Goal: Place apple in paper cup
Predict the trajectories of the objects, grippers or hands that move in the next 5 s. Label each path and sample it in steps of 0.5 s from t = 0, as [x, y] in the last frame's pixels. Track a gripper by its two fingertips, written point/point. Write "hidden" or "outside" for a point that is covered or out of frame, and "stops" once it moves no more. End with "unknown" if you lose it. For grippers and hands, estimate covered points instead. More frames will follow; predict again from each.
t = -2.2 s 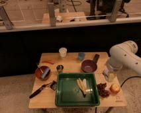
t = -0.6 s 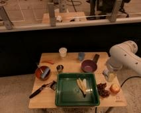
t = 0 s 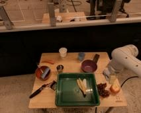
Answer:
red-yellow apple: [115, 89] [115, 89] [115, 89] [115, 89] [115, 89] [115, 89] [115, 89] [115, 89] [116, 85] [114, 74] [107, 60]
robot's right gripper: [110, 83]/[106, 67] [115, 88]/[111, 73] [117, 91]/[113, 76] [116, 92]/[113, 78] [117, 94]/[113, 80] [117, 96]/[113, 81] [115, 97]/[112, 82] [113, 94]/[111, 87] [114, 91]/[112, 85] [113, 76]/[111, 70] [104, 60]/[103, 54]

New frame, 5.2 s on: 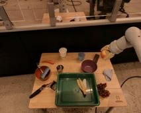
red-yellow apple: [105, 54] [102, 54] [100, 53] [85, 47] [73, 42] [70, 43] [69, 45] [68, 44] stops
robot's right gripper: [103, 58]/[102, 52] [103, 56]/[103, 55] [98, 54]/[98, 53] [83, 50]/[83, 49] [70, 42]/[70, 42] [68, 45]/[67, 44] [67, 46]/[67, 45] [65, 45]/[65, 44] stops

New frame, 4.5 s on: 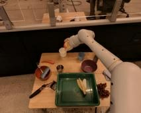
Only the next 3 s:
red-yellow apple: [67, 45] [67, 45] [65, 45] [64, 46] [63, 47] stops
robot's right gripper: [65, 46]/[65, 45] [65, 45]/[65, 45] [64, 46]/[64, 45] [62, 46]/[62, 45] [61, 47]/[61, 46] stops

